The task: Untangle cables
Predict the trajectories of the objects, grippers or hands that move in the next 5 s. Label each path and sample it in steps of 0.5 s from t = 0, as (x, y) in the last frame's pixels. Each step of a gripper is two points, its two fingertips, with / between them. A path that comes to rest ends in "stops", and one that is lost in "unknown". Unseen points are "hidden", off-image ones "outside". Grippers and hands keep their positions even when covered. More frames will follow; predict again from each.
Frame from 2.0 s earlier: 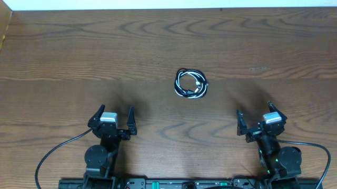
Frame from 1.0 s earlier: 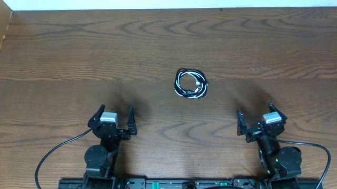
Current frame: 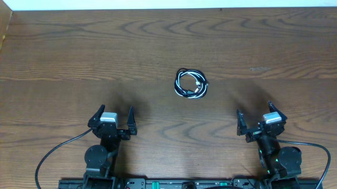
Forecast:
robot's left gripper: (106, 105)/(132, 108) (106, 105)/(132, 108) (106, 105)/(132, 108) (106, 105)/(132, 108) (105, 104)/(132, 108) (102, 101)/(130, 104) (103, 80)/(132, 86) (121, 64)/(147, 71) (152, 58)/(174, 65) (167, 66)/(182, 69) (172, 75)/(184, 77)
robot's right gripper: (238, 110)/(266, 103) (238, 110)/(266, 103) (238, 110)/(266, 103) (238, 110)/(266, 103) (238, 110)/(267, 103) (239, 109)/(268, 101) (240, 100)/(270, 91) (231, 82)/(259, 72) (232, 69)/(257, 62) (234, 73)/(254, 68) (234, 76)/(255, 72)

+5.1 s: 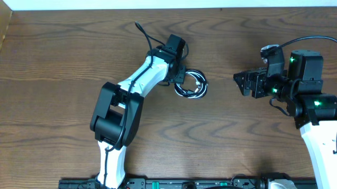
black cable: (191, 82) (191, 82) (191, 84) (191, 84) (190, 76) (191, 80) (193, 78) (199, 76) (219, 80) (201, 78) (205, 79)
white cable: (191, 85) (191, 85) (191, 86) (192, 85) (192, 78) (193, 80) (195, 80) (202, 80) (222, 77) (204, 75) (208, 76)
robot's left gripper: (173, 76)/(183, 78) (176, 75)/(181, 76) (177, 77)/(179, 77) (182, 80)/(183, 80) (194, 66)/(195, 66) (194, 67)/(195, 67) (194, 66)/(195, 66) (172, 65)/(173, 65) (150, 72)/(151, 71) (162, 67)/(178, 67) (179, 85)/(194, 83)
robot's right gripper: (234, 76)/(255, 72) (234, 76)/(255, 73) (233, 76)/(253, 74) (232, 75)/(252, 75) (218, 71)/(236, 72) (203, 77)/(220, 79) (189, 83)/(198, 86) (209, 87)/(209, 87) (228, 78)/(228, 78) (211, 77)/(211, 77) (212, 78)/(212, 78)

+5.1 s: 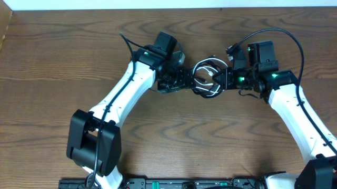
black cable: (206, 79) (213, 79) (215, 79) (214, 78) (211, 78) (207, 77) (210, 79) (212, 81) (210, 83) stops
white cable: (209, 76) (216, 75) (218, 74) (217, 73) (214, 74) (210, 76) (212, 77) (213, 78) stops
robot's left gripper: (182, 88)/(197, 85) (195, 88)/(210, 86) (198, 88)/(213, 80) (203, 88)/(212, 82) (204, 85)/(204, 85) (191, 79)/(192, 79) (173, 78)/(173, 78) (168, 77)/(181, 80) (192, 81)/(204, 84) (190, 81)/(199, 82) (190, 82)/(197, 82)
robot's right gripper: (214, 78)/(214, 78) (220, 77)/(220, 77) (221, 76)/(221, 76) (221, 76)/(221, 76) (220, 78)/(220, 78) (217, 79)/(217, 79) (223, 82)/(223, 82) (218, 80)/(218, 80) stops

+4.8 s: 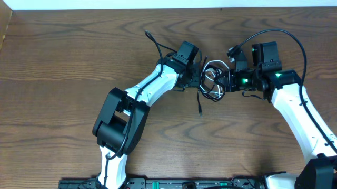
black cable: (211, 84) (210, 87) (215, 87) (210, 76) (210, 73) (211, 74) (212, 74) (214, 81) (232, 92) (233, 95) (237, 95)
white cable: (213, 79) (214, 80) (221, 80) (219, 66) (219, 61) (221, 62) (224, 62) (226, 77) (243, 91) (241, 86) (241, 89)
robot's left gripper: (192, 81)/(200, 81) (174, 92)/(180, 92) (175, 65)/(184, 67) (202, 66)/(209, 74) (209, 68)/(214, 78) (215, 71)/(218, 79) (221, 78)/(221, 79) (202, 65)/(202, 65) (186, 53)/(187, 53) (173, 53)/(174, 53) (183, 60)/(186, 61)
robot's right gripper: (215, 80)/(215, 80) (219, 79)/(219, 79) (223, 77)/(223, 77) (213, 64)/(213, 64) (216, 61)/(216, 61) (215, 62)/(215, 62) (217, 60)/(217, 60) (239, 77)/(239, 77) (262, 93)/(262, 93) (251, 91)/(252, 92) (228, 73)/(245, 83)

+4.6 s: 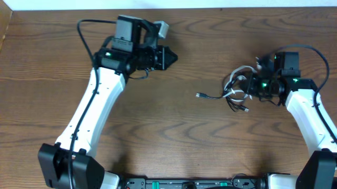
black cable: (233, 95) (239, 95) (245, 95) (246, 95) (246, 95) (242, 97) (221, 82) (202, 67) (200, 66) (198, 63) (188, 61)
white cable: (240, 85) (241, 90) (242, 96) (243, 100) (244, 102) (237, 102) (214, 83) (197, 68) (198, 64) (197, 60) (187, 59)
robot's left gripper: (177, 57)/(178, 57) (187, 64)/(191, 65) (226, 75)/(233, 80) (242, 100)/(247, 108) (238, 98)/(243, 107) (237, 103)/(238, 104) (211, 64)/(212, 64) (193, 52)/(194, 52) (196, 48)/(196, 48) (187, 38)/(188, 38) (184, 45)/(184, 45)
robot's right gripper: (237, 83)/(240, 84) (236, 71)/(253, 83) (273, 77)/(287, 96) (273, 85)/(289, 102) (272, 88)/(288, 105) (270, 90)/(286, 106) (257, 77)/(266, 84) (225, 72)/(234, 76) (213, 70)/(224, 76) (224, 81)/(234, 88) (247, 70)/(257, 78)

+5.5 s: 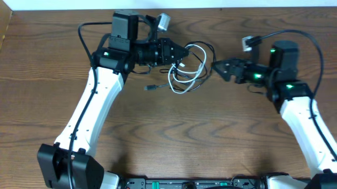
black cable: (189, 69) (211, 81) (234, 94) (230, 91) (227, 89) (227, 87) (227, 86) (225, 80) (221, 77) (211, 72) (206, 71)
white cable: (187, 69) (209, 83) (231, 96) (221, 96) (217, 92) (218, 91) (220, 90) (221, 89) (220, 89) (220, 89) (227, 81)
robot's left gripper: (188, 52)/(188, 52) (185, 50)/(186, 51) (156, 50)/(157, 50) (173, 62)/(186, 63) (194, 74)/(207, 77) (216, 76)/(224, 84) (216, 74)/(217, 75) (205, 73)/(205, 73) (194, 66)/(195, 66) (163, 59)/(164, 59) (148, 52)/(162, 51)
robot's right gripper: (211, 65)/(222, 65) (240, 89)/(243, 90) (255, 87)/(255, 87) (229, 65)/(229, 65) (222, 59)/(222, 59) (227, 58)/(227, 58) (232, 60)/(234, 63) (236, 67)/(247, 77) (237, 78)/(241, 80) (230, 84)/(230, 84) (228, 68)/(228, 68)

